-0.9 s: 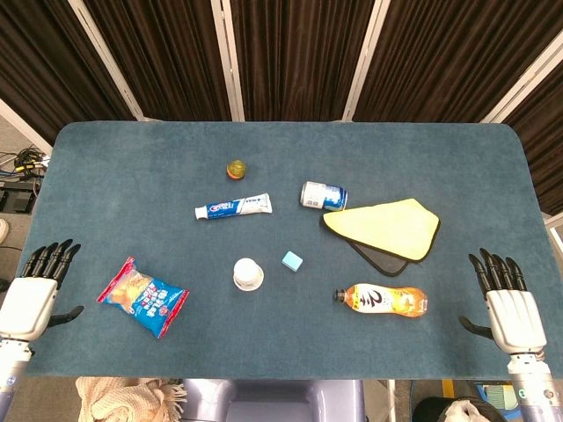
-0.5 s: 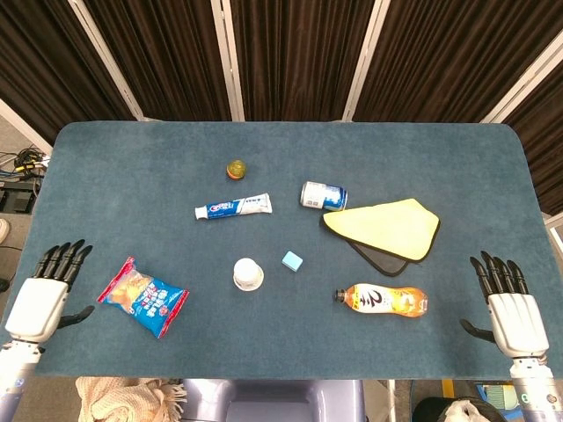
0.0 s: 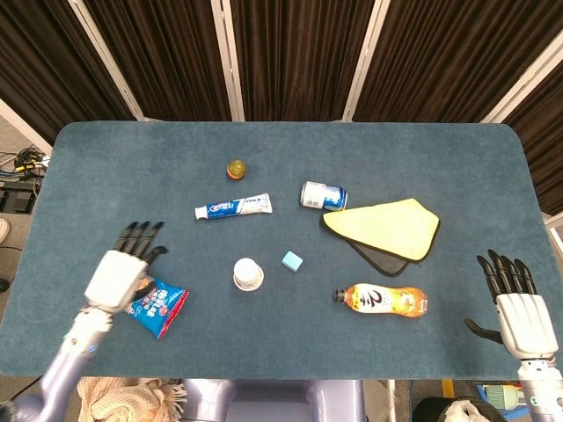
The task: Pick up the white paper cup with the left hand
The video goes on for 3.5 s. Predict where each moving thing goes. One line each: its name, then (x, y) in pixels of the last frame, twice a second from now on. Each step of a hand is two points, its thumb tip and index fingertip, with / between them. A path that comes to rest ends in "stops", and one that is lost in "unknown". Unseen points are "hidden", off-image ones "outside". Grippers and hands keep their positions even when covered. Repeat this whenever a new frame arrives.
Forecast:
white paper cup: (248, 274) (248, 274) (248, 274) (248, 274) (252, 273) (269, 258) (290, 258) (294, 258)
left robot hand: (154, 284)/(167, 251) (225, 292)/(245, 257) (241, 284)/(264, 257) (244, 280)/(265, 257) (245, 278)/(267, 256) (262, 262)/(281, 240) (285, 263)/(304, 243) (291, 262)/(316, 241)
right robot hand: (465, 319)/(478, 256) (471, 319)/(485, 255) (479, 316)/(498, 251) (482, 316)/(501, 251) (485, 316)/(504, 251) (482, 316)/(501, 251) (483, 315)/(501, 250) (487, 315)/(508, 249)

